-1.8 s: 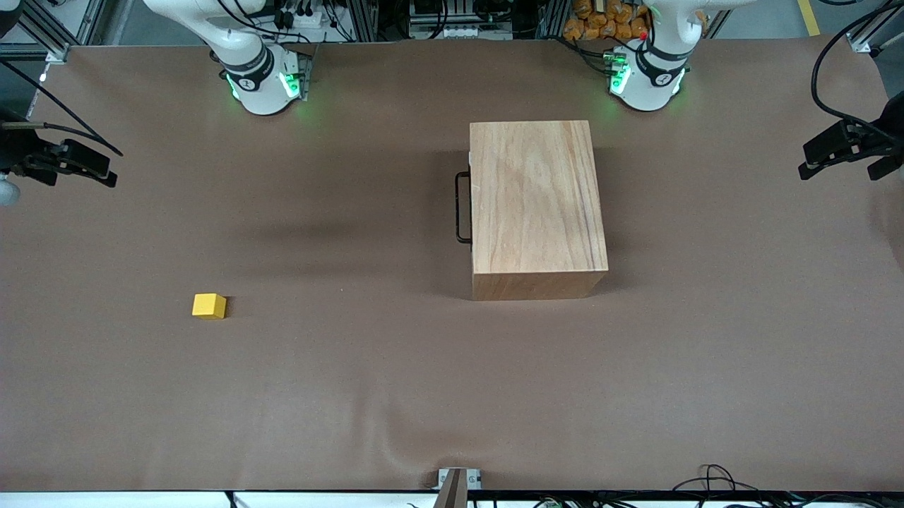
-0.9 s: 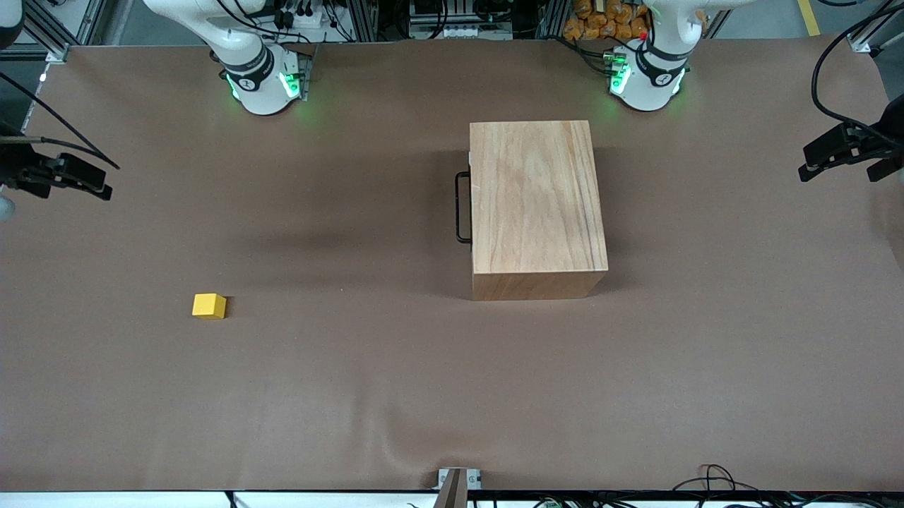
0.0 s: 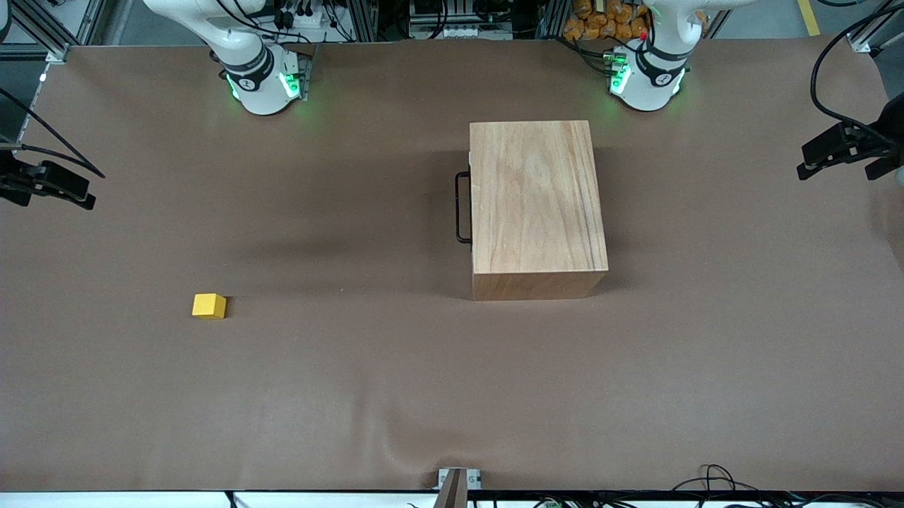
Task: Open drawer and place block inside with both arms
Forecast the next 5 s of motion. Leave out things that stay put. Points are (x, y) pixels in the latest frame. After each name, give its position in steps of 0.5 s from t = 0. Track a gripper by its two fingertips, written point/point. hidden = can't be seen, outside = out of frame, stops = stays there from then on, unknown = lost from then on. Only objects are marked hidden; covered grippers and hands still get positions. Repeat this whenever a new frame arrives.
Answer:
robot's left gripper: (803, 175)/(866, 174) (802, 175)/(866, 174) (800, 177)/(863, 176) (735, 181)/(796, 182) (632, 189)/(688, 187) (547, 194)/(598, 185) (474, 186)/(522, 179) (420, 189)/(464, 183) (406, 195)/(447, 189) (417, 203)/(456, 199) (420, 205)/(459, 201)
robot's right gripper: (32, 201)/(92, 204) (14, 199)/(73, 204) outside/(56, 204) (18, 203)/(73, 211) (42, 216)/(93, 227) (44, 217)/(94, 227) (50, 220)/(100, 230) (94, 241)/(140, 250) (102, 243)/(148, 252) (120, 269)/(162, 277) (135, 282)/(175, 290)

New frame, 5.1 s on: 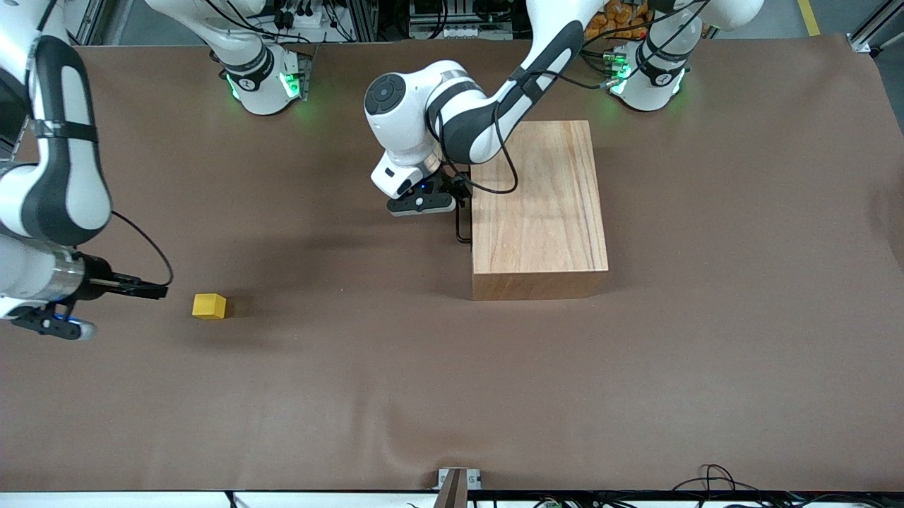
yellow block: (209, 306) (209, 306) (209, 306) (209, 306) (209, 306) (209, 306) (208, 305) (206, 304) (194, 309) (228, 304) (267, 292)
wooden drawer with black handle: (527, 207) (527, 207) (527, 207) (521, 207) (513, 207) (507, 207) (497, 207) (487, 207) (471, 207) (465, 207) (456, 207)
robot's left gripper: (421, 206)/(460, 202) (422, 207)/(460, 204) (420, 209)/(457, 206) (413, 209)/(452, 208) (400, 207)/(439, 207) (398, 209)/(436, 210) (383, 205)/(421, 207) (377, 204)/(416, 208) (363, 199)/(402, 204) (356, 200)/(395, 207) (348, 194)/(387, 202)
robot's right gripper: (125, 282)/(164, 291) (138, 283)/(175, 291) (155, 291)/(194, 296) (173, 292)/(211, 296) (185, 301)/(221, 302) (184, 306)/(220, 307) (193, 308)/(218, 309) (197, 305)/(218, 306) (184, 313)/(207, 310) (217, 307)/(240, 305) (259, 295)/(280, 297)

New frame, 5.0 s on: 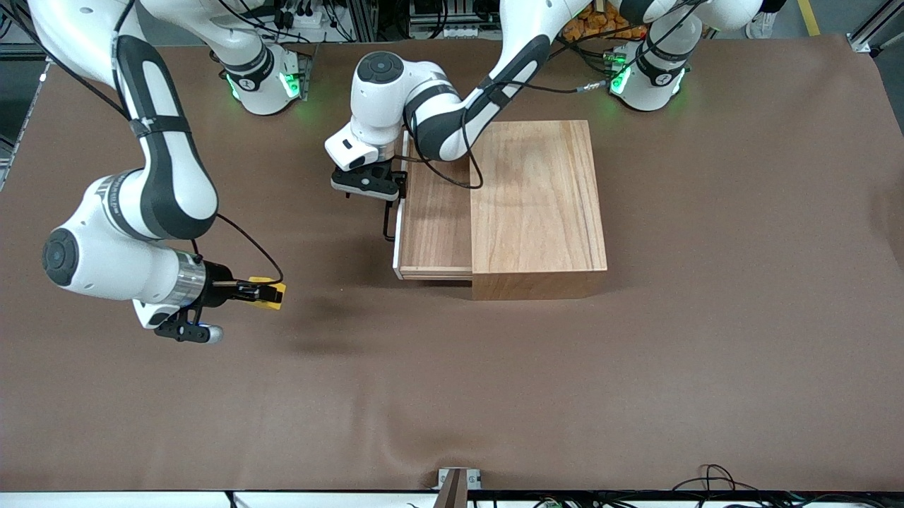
yellow block: (267, 292) (306, 282) (321, 277) (344, 266) (384, 244) (425, 221) (440, 215) stops
robot's left gripper: (348, 194)/(386, 202) (344, 183)/(384, 191) (371, 174)/(415, 182) (431, 180)/(480, 185) (539, 188)/(595, 191) (672, 201)/(732, 206) (755, 180)/(819, 181) (762, 162)/(826, 162) (765, 167)/(829, 166) (766, 170)/(829, 169) (788, 175)/(851, 171)
robot's right gripper: (260, 295)/(280, 297) (298, 283)/(319, 287) (308, 280)/(329, 284) (327, 272)/(349, 275) (372, 248)/(395, 250) (415, 217)/(438, 217) (431, 212)/(453, 212) (417, 220)/(456, 221) (342, 243)/(384, 246) (234, 251)/(279, 255) (144, 239)/(191, 240)

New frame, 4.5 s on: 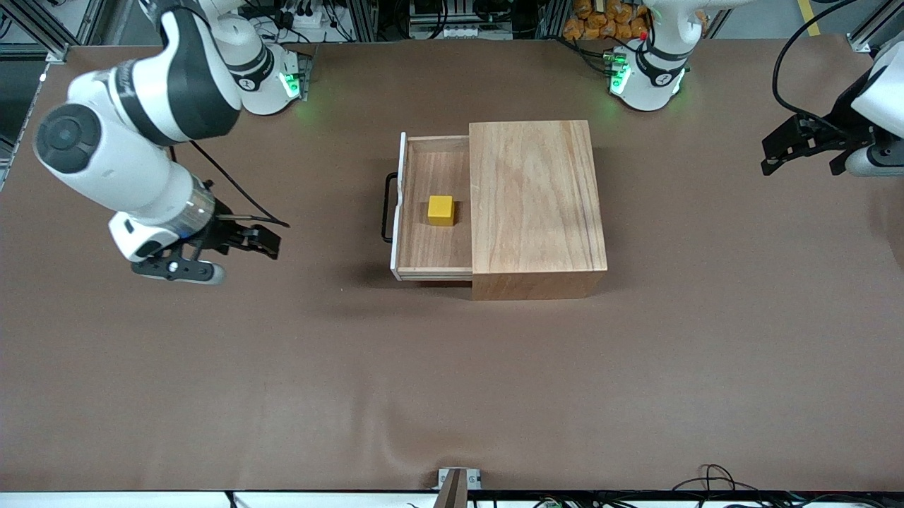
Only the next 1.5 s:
robot's left gripper: (766, 170)/(830, 169) (791, 175)/(854, 171) (813, 177)/(875, 172) (811, 178)/(873, 172)
robot's right gripper: (231, 250)/(277, 254) (140, 238)/(187, 239) (87, 208)/(138, 208) (70, 185)/(123, 184)

